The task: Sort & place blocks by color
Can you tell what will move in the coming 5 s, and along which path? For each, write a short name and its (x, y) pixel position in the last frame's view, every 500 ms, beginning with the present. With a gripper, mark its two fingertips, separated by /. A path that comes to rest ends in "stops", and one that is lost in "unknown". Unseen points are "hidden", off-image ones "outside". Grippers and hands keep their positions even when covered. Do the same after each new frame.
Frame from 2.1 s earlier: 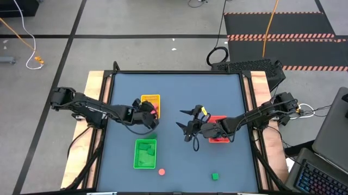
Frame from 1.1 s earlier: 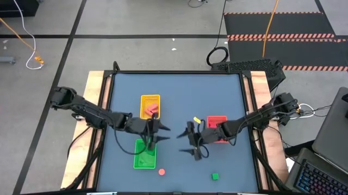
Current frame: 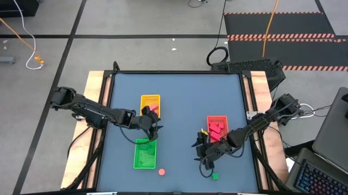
green cube: (215, 176) (215, 176) hidden hidden hidden hidden (194, 146) (187, 127) (183, 127) (179, 126) (179, 126)
robot's left gripper: (161, 120)/(163, 127) (160, 120)/(162, 127) (162, 116)/(164, 124) (169, 112)/(171, 119) (170, 111)/(171, 119) (170, 111)/(172, 119) (173, 113)/(174, 121) (174, 121)/(174, 130) (175, 123)/(175, 131) stops
robot's right gripper: (193, 159)/(191, 147) (206, 170)/(203, 157) (218, 182)/(216, 170) (217, 181)/(215, 171) (217, 178)/(216, 174) (213, 174)/(212, 169) (196, 146)/(196, 142) (185, 130)/(186, 125) (183, 126)/(184, 122) stops

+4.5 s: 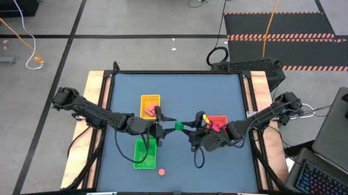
green cube: (179, 126) (179, 126) (179, 126) (172, 131) (159, 140) (146, 149) (149, 155) stops
robot's left gripper: (177, 120)/(177, 129) (177, 121)/(177, 130) (177, 123)/(177, 128) (174, 124)/(174, 128) (155, 139)/(155, 144) (146, 138)/(147, 144) (147, 131)/(151, 142) (151, 130)/(155, 135) (153, 131)/(154, 133) (173, 128)/(173, 131) (164, 114)/(168, 121)
robot's right gripper: (182, 128)/(183, 123) (181, 126)/(182, 122) (181, 127)/(182, 121) (186, 128)/(187, 118) (190, 129)/(192, 120) (182, 130)/(184, 120) (182, 129)/(184, 120) (182, 129)/(184, 120) (183, 129)/(185, 120) (187, 128)/(188, 119) (193, 127)/(194, 118)

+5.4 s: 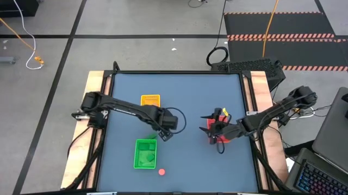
long green block: (151, 136) (151, 136) (150, 138) (149, 138) (149, 138) hidden hidden hidden (142, 160) stops
robot's left gripper: (158, 124)/(164, 131) (153, 128)/(158, 135) (151, 132)/(156, 139) (151, 132)/(155, 138) (155, 131)/(157, 134) (160, 128)/(162, 132) (152, 143)/(154, 146) (146, 154)/(149, 157) (141, 148)/(148, 156) (143, 144)/(151, 152) (147, 138)/(153, 143)

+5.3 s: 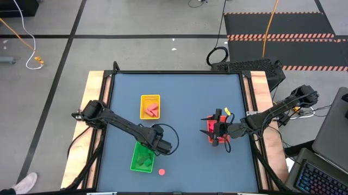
green cube: (148, 162) (150, 163) (152, 163) (153, 164) hidden hidden hidden hidden hidden (155, 154) (156, 153)
long green block: (143, 159) (144, 159) (146, 160) (147, 160) hidden hidden hidden hidden hidden (150, 151) (151, 151)
green basket: (144, 157) (145, 159) (146, 162) (147, 163) (147, 163) (147, 161) (146, 160) (146, 158) (147, 155) (148, 151) (149, 150)
robot's left gripper: (147, 136)/(152, 141) (144, 136)/(148, 140) (144, 134)/(148, 139) (152, 144)/(156, 149) (146, 164)/(150, 168) (143, 167)/(146, 172) (143, 161)/(144, 167) (143, 159)/(144, 165) (144, 157)/(147, 162) (140, 156)/(145, 159) (136, 156)/(142, 158)

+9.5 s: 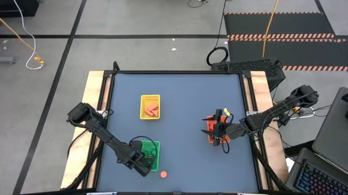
robot's left gripper: (138, 160)/(140, 160) (136, 160)/(139, 160) (135, 151)/(138, 151) (136, 160)/(139, 160) (137, 161)/(140, 161) (138, 162)/(141, 162) (135, 153)/(139, 154) (168, 130)/(170, 133) (176, 127)/(177, 131) (158, 124)/(157, 128) (152, 122)/(151, 126)
robot's right gripper: (201, 129)/(202, 120) (201, 129)/(202, 120) (201, 129)/(202, 120) (201, 129)/(202, 120) (201, 129)/(202, 120) (201, 129)/(202, 120) (201, 129)/(202, 120) (199, 140)/(198, 129) (190, 154)/(188, 144) (178, 164)/(177, 153) (171, 175)/(171, 164)

